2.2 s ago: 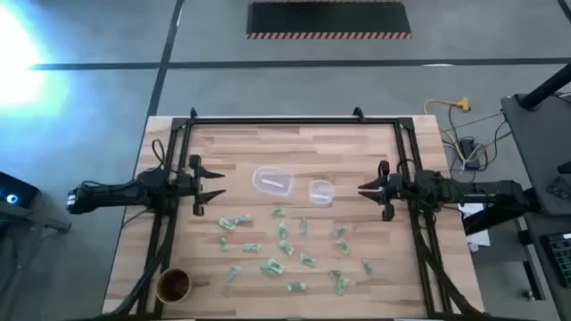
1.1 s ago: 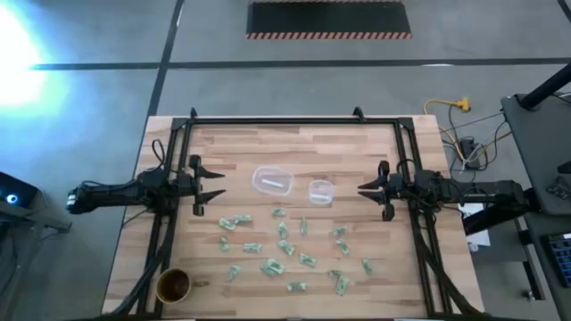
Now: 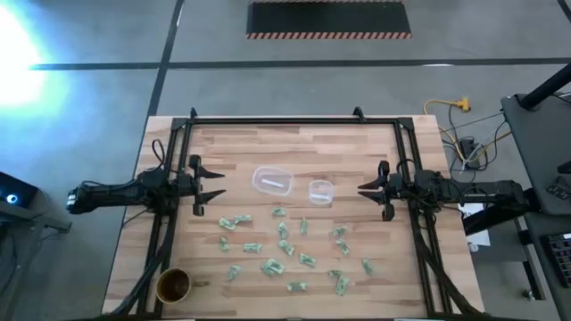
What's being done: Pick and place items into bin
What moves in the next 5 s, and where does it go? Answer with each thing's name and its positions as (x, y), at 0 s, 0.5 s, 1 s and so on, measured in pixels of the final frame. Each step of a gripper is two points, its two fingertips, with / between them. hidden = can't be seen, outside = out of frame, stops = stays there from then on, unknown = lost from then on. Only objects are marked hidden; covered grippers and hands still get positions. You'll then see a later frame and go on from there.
robot's left gripper: (226, 178)/(227, 190) (226, 178)/(227, 190) (226, 178)/(227, 190) (226, 178)/(227, 190) (226, 177)/(226, 190) (220, 170)/(221, 183) (218, 168)/(219, 181) (214, 158)/(216, 169) (220, 174)/(219, 187) (229, 178)/(229, 191) (233, 181)/(232, 193)
robot's right gripper: (358, 192)/(357, 189) (358, 192)/(357, 189) (358, 192)/(357, 189) (358, 192)/(357, 189) (358, 192)/(357, 189) (361, 187)/(360, 183) (362, 185)/(362, 182) (367, 188)/(366, 184) stops

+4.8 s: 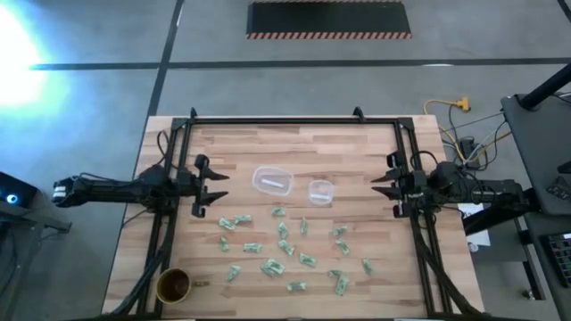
robot's left gripper: (232, 180)/(231, 192) (234, 181)/(233, 194) (234, 182)/(234, 194) (230, 175)/(229, 188) (234, 177)/(231, 191) (255, 192)/(254, 204) (246, 201)/(246, 213) (244, 208)/(245, 220) (242, 210)/(243, 221) (242, 215)/(242, 219) (246, 217)/(246, 217)
robot's right gripper: (371, 187)/(370, 182) (371, 187)/(370, 182) (371, 187)/(370, 183) (370, 187)/(369, 183) (379, 182)/(379, 178) (372, 187)/(371, 183) (361, 191)/(361, 187) (362, 198)/(360, 194) (363, 203)/(362, 199) stops

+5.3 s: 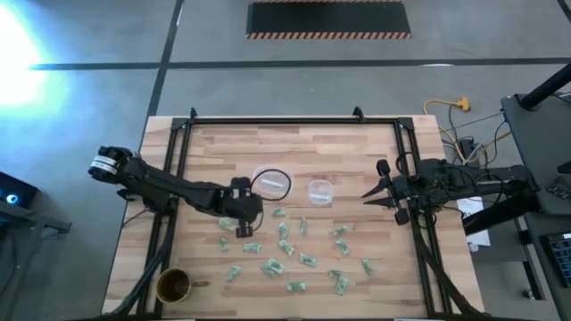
green wrapped candy: (339, 231) (339, 231) (339, 231) (339, 231) (339, 231) (339, 231) (339, 231) (339, 230) (334, 216) (326, 193) (323, 190)
robot's left gripper: (259, 207)/(259, 207) (272, 179)/(272, 179) (271, 176)/(271, 177) (270, 176)/(271, 183) (271, 187)/(271, 195) (268, 193)/(269, 201) (266, 194)/(266, 203) (264, 196)/(265, 204) (263, 198)/(264, 206) (263, 201)/(263, 209) (262, 203)/(263, 211)
robot's right gripper: (363, 203)/(361, 199) (362, 203)/(361, 199) (361, 205)/(360, 201) (358, 215)/(356, 211) (349, 222)/(347, 218) (344, 226)/(343, 223) (341, 232)/(339, 227) (341, 231)/(340, 228) (336, 220)/(336, 220) (325, 194)/(325, 194) (323, 191)/(323, 191)

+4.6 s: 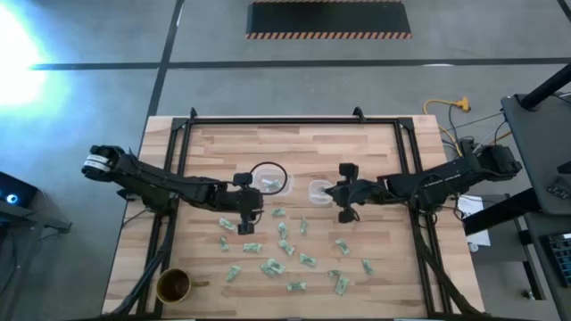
green wrapped candy: (278, 212) (278, 212) (278, 212) (278, 212) (278, 212) (278, 212) (278, 212) (278, 212) (280, 210) (280, 196) (276, 178)
robot's left gripper: (262, 201)/(263, 209) (262, 203)/(263, 211) (262, 203)/(263, 212) (263, 211)/(264, 219) (269, 210)/(270, 218) (272, 207)/(274, 215) (273, 208)/(275, 216) (274, 211)/(275, 214) (276, 212)/(276, 213) (275, 194)/(275, 194) (271, 177)/(271, 177)
robot's right gripper: (325, 190)/(325, 190) (322, 191)/(322, 191) (321, 194)/(322, 189) (322, 193)/(322, 185) (329, 198)/(328, 192) (331, 200)/(331, 194) stops

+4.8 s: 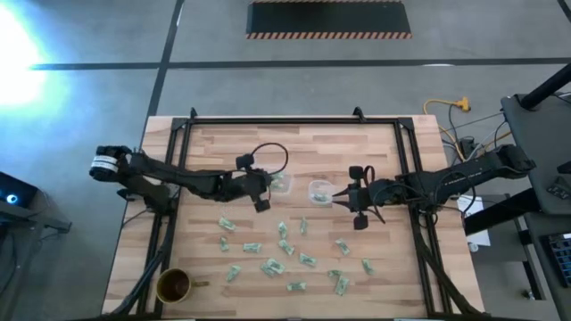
robot's left gripper: (271, 178)/(272, 178) (269, 172)/(269, 172) (267, 171)/(268, 175) (271, 187)/(273, 195) (269, 192)/(270, 201) stops
robot's right gripper: (333, 201)/(333, 197) (333, 201)/(333, 197) (333, 201)/(333, 197) (331, 230)/(329, 227) (313, 238)/(310, 233) (306, 234)/(302, 226) (306, 234)/(303, 227) (305, 233)/(302, 226) stops

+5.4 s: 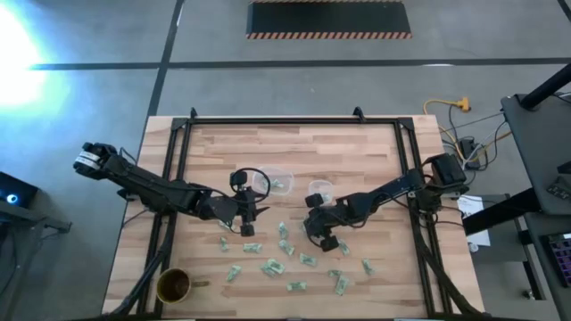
green wrapped candy: (303, 226) (304, 226) (304, 225) (309, 212) (317, 195) (318, 192) stops
robot's left gripper: (268, 196)/(269, 205) (268, 196)/(269, 205) (268, 196)/(269, 205) (268, 196)/(269, 205) (268, 196)/(269, 205) (268, 196)/(269, 205) (254, 209)/(255, 218) (242, 221)/(242, 229) (233, 223)/(233, 231) stops
robot's right gripper: (308, 229)/(306, 224) (307, 226)/(307, 226) (306, 226)/(306, 225) (310, 210)/(310, 210) (319, 189)/(319, 189) (319, 191)/(320, 186) (324, 200)/(324, 192) (334, 224)/(333, 217) (336, 233)/(335, 227) stops

